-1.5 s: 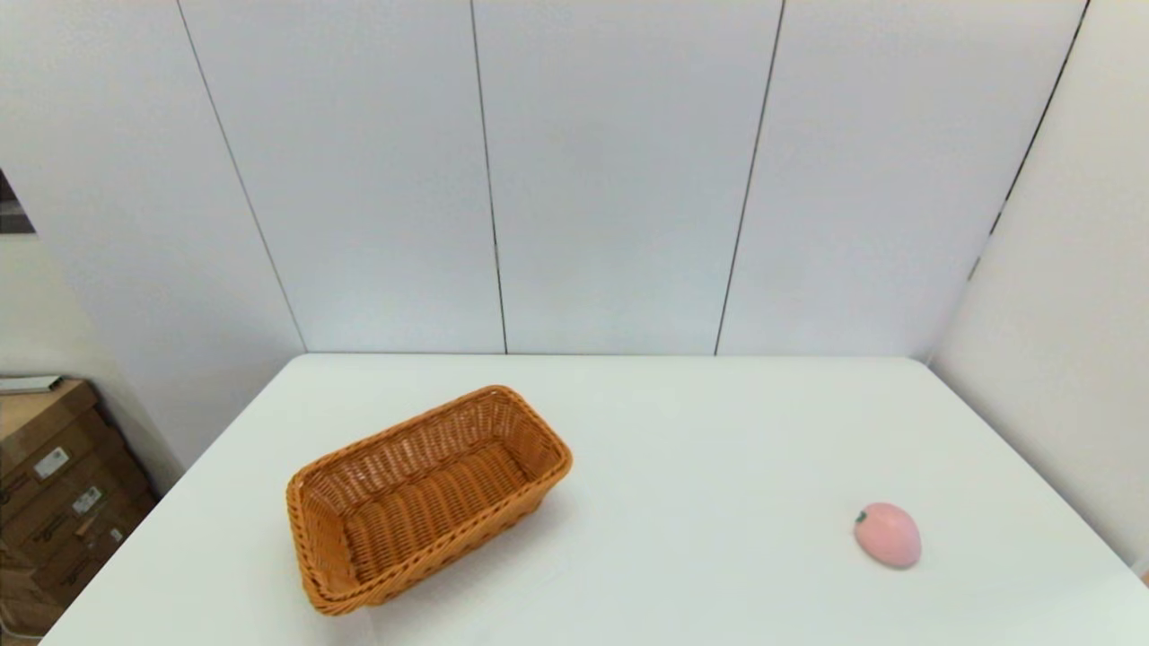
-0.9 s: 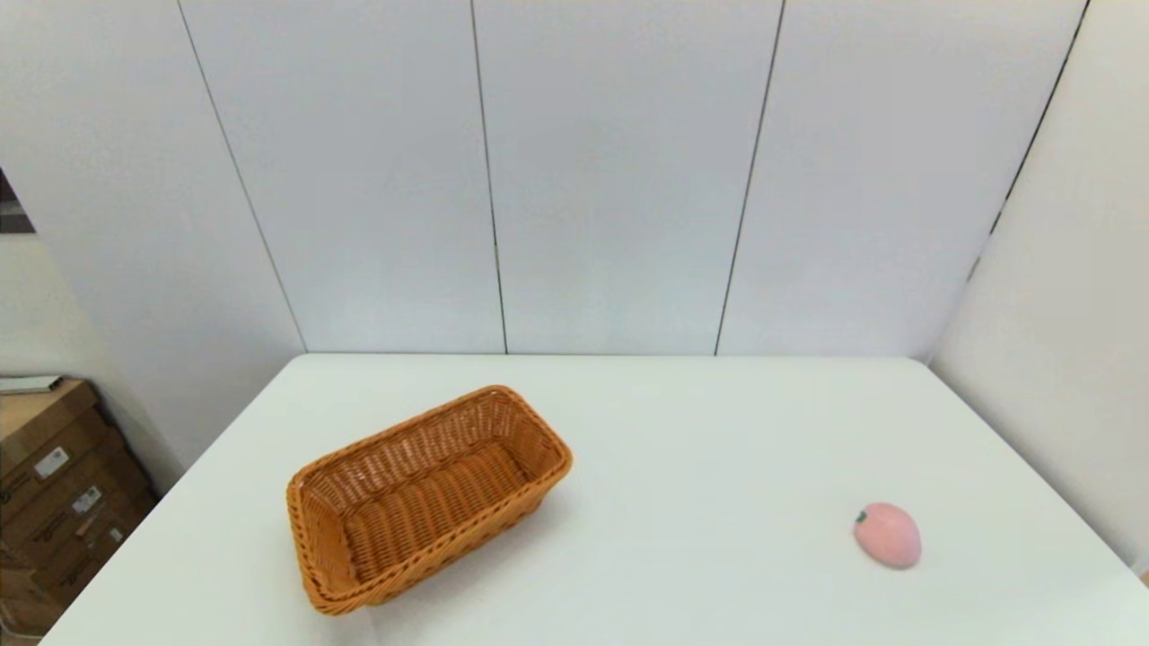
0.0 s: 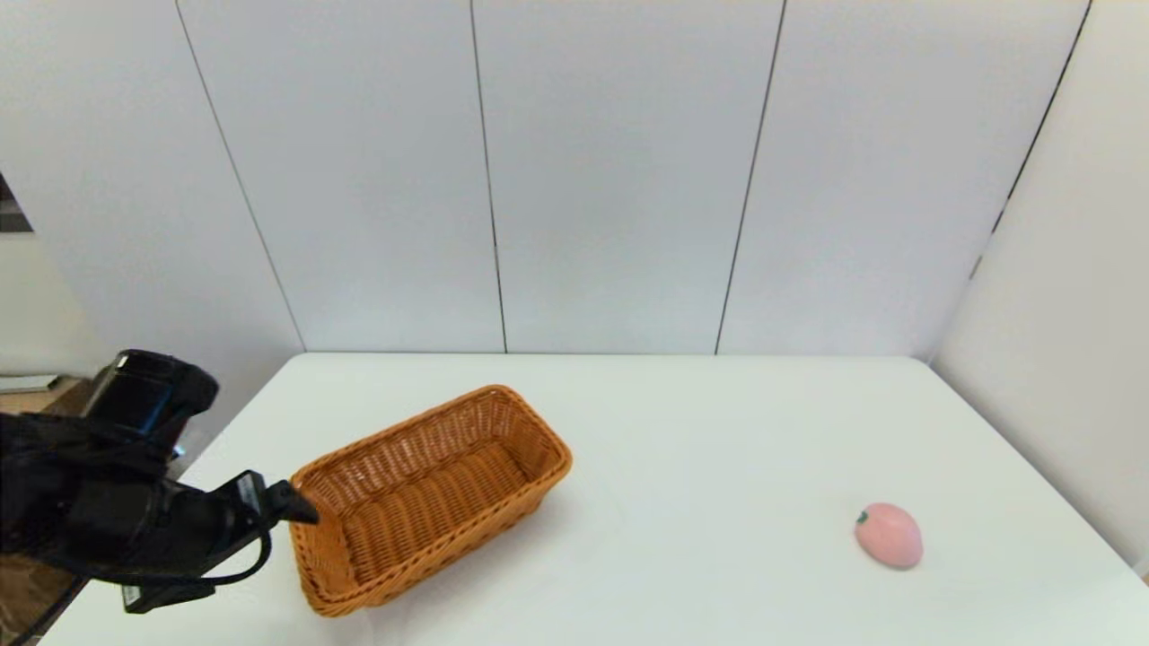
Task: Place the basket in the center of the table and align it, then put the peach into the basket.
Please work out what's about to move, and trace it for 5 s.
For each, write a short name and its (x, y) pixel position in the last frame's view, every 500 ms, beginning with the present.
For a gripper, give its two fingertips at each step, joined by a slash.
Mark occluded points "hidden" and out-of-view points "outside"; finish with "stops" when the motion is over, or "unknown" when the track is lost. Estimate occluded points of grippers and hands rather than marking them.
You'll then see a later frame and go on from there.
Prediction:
brown wicker basket: (429, 499) (429, 499) (438, 496) (507, 479) (575, 461) (629, 468) (644, 513) (646, 540) (649, 549) stops
left gripper: (320, 520)/(215, 590) (347, 527)/(265, 588) (378, 530)/(317, 581) (425, 511)/(379, 547) (471, 492)/(441, 514) (510, 492)/(491, 504) (524, 523)/(506, 533) (529, 543)/(509, 552) (531, 552)/(511, 561) stops

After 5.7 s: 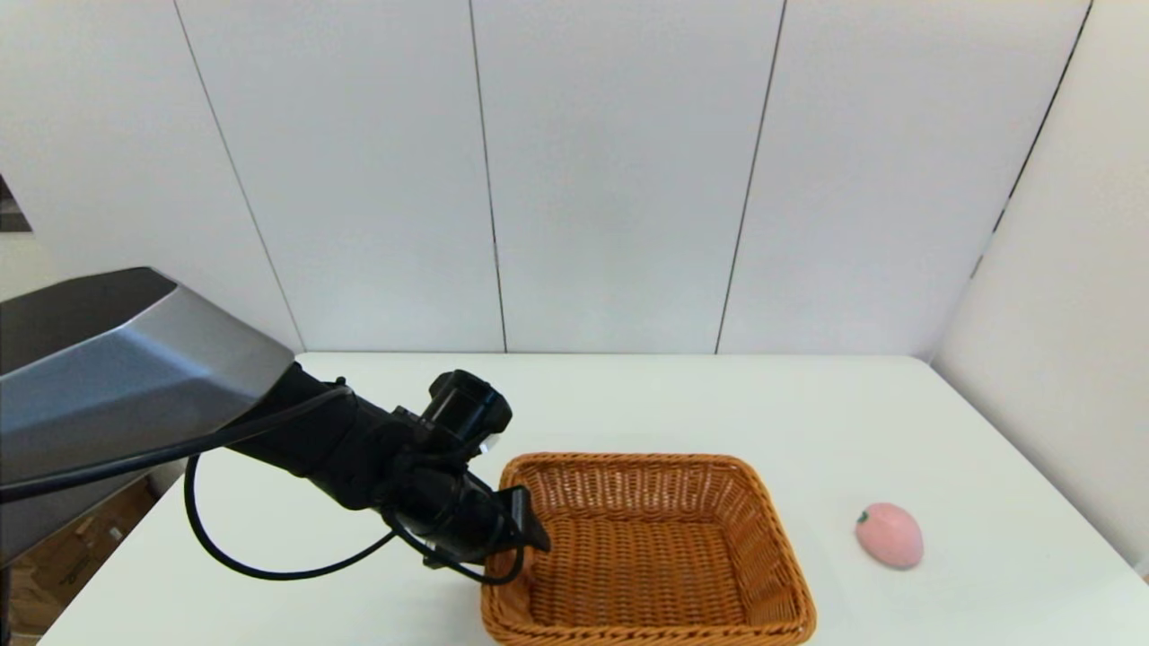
right gripper: outside outside outside outside outside outside outside outside (904, 549)/(995, 521) (836, 525)/(906, 495) (851, 521)/(914, 494)

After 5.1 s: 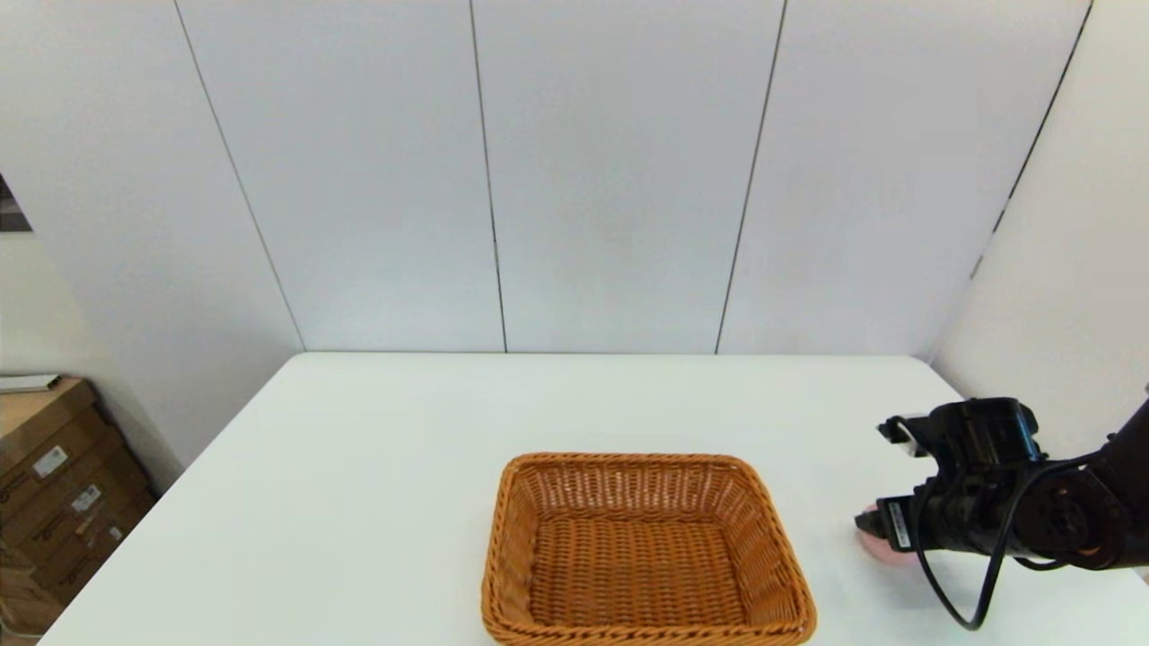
pink peach: (889, 535) (886, 506) (884, 478) (815, 504) (740, 529) (673, 535) (646, 541) (635, 539) stops
right gripper: (855, 520)/(916, 493) (863, 493)/(914, 475) (871, 465)/(912, 456) (801, 490)/(846, 479) (725, 514)/(771, 502) (663, 520)/(704, 509) (628, 522)/(675, 496) (672, 441)/(739, 414) outside outside outside

